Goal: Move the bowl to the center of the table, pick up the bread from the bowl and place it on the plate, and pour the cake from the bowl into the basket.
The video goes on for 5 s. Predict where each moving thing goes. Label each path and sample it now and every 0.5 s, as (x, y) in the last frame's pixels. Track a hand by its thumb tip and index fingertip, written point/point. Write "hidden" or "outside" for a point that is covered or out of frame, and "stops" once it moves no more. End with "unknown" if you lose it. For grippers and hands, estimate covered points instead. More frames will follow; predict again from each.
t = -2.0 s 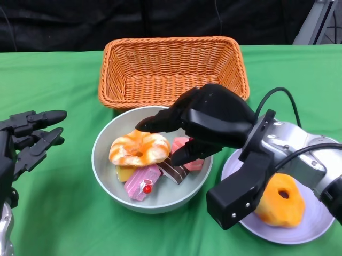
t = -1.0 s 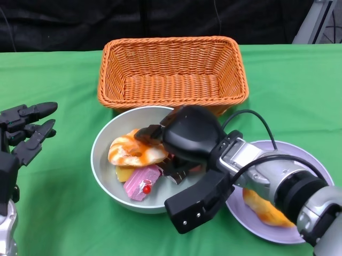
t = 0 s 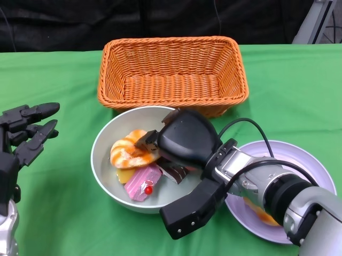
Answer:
orange and white striped ring bread: (138, 149) (138, 148) (134, 112) (139, 113) (191, 114) (233, 124) (256, 135) (262, 144) (262, 145) (265, 143) (266, 142)
left robot hand: (57, 121)/(59, 106) (59, 122)/(61, 107) (59, 123)/(61, 108) (58, 124)/(61, 109) (54, 124)/(57, 109) (49, 122)/(52, 107) (44, 120)/(47, 106) (44, 120)/(47, 105) (44, 121)/(47, 106) (46, 121)/(48, 107) (67, 136)/(73, 115)
right robot hand: (155, 161)/(135, 145) (156, 159)/(137, 147) (153, 125)/(134, 107) (160, 126)/(141, 104) (212, 131)/(194, 106) (253, 142)/(238, 117) (275, 148)/(262, 127) (288, 163)/(273, 147) (291, 171)/(275, 156) (282, 168)/(266, 154) (259, 168)/(247, 162)

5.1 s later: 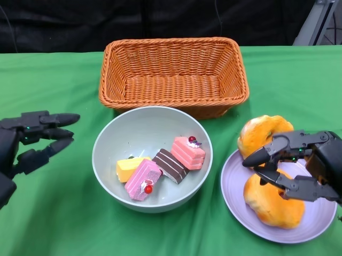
pale blue-green bowl: (152, 159) (152, 159) (152, 159) (151, 159) (149, 157) (147, 156) (159, 153) (160, 143) (158, 123) (171, 72) (198, 31)
yellow cake slice: (133, 169) (133, 169) (133, 169) (132, 168) (132, 168) (131, 167) (141, 165) (141, 157) (139, 142) (144, 110) hidden
magenta cake slice with cherry: (143, 180) (143, 180) (143, 180) (143, 180) (143, 180) (144, 180) (156, 175) (155, 163) (154, 142) (162, 99) hidden
striped chocolate cake slice: (171, 166) (171, 166) (171, 166) (171, 165) (170, 163) (169, 161) (176, 158) (176, 149) (177, 131) (186, 89) hidden
salmon pink cake slice: (188, 153) (188, 153) (188, 153) (187, 151) (185, 148) (183, 145) (191, 142) (191, 131) (192, 110) (201, 63) hidden
left robot hand: (73, 139)/(80, 117) (93, 175)/(108, 140) (97, 197)/(123, 163) (102, 210)/(132, 178) (107, 208)/(134, 185) (112, 206)/(136, 191) (130, 202)/(148, 192) (131, 192)/(145, 178) (130, 173)/(138, 153) (145, 125)/(143, 92) (181, 69)/(171, 24)
right robot hand: (254, 169)/(243, 164) (260, 161)/(258, 156) (257, 160)/(254, 154) (255, 160)/(252, 154) (255, 161)/(251, 155) (254, 162)/(250, 157) (254, 163)/(250, 158) (254, 163)/(250, 158) (252, 165)/(247, 160) (244, 176)/(240, 171) (239, 186)/(237, 183)

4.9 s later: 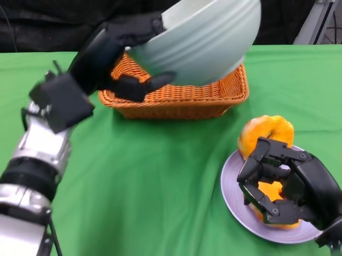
pale blue-green bowl: (195, 33) (209, 27) (220, 27) (221, 20) (212, 11) (203, 9) (192, 10) (163, 39) (134, 96) (135, 165) (124, 168)
yellow cake slice: hidden hidden hidden (155, 91) hidden hidden (137, 85) (137, 85) hidden (137, 85) (137, 85)
left robot hand: (176, 75)/(168, 30) (194, 49)/(178, 8) (201, 30)/(178, 6) (193, 7)/(170, 8) (178, 0)/(158, 6) (172, 11)/(150, 4) (169, 30)/(143, 1) (141, 80)/(132, 35) (109, 155)/(112, 128) (95, 211)/(107, 197) (87, 215)/(99, 211)
right robot hand: (240, 184)/(238, 180) (237, 193)/(235, 189) (239, 198)/(237, 195) (240, 203)/(239, 200) (240, 204)/(239, 201) (240, 202)/(239, 199) (238, 200)/(238, 197) (238, 197)/(237, 193) stops

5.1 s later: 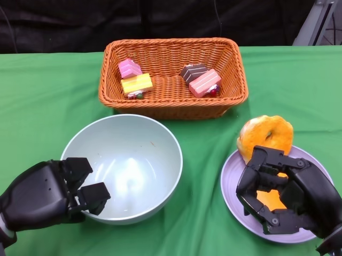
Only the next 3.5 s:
left robot hand: (85, 216)/(97, 213) (78, 227)/(120, 181) (80, 200)/(121, 138) (84, 169)/(108, 125) (86, 155)/(98, 128) (88, 141)/(89, 132) (88, 142)/(91, 138) (85, 143)/(89, 140)
right robot hand: (237, 195)/(237, 191) (236, 197)/(236, 193) (236, 197)/(237, 193) (240, 189)/(241, 185) (246, 177)/(246, 174) (251, 165)/(252, 163) (265, 154)/(266, 152) (278, 148)/(277, 145)

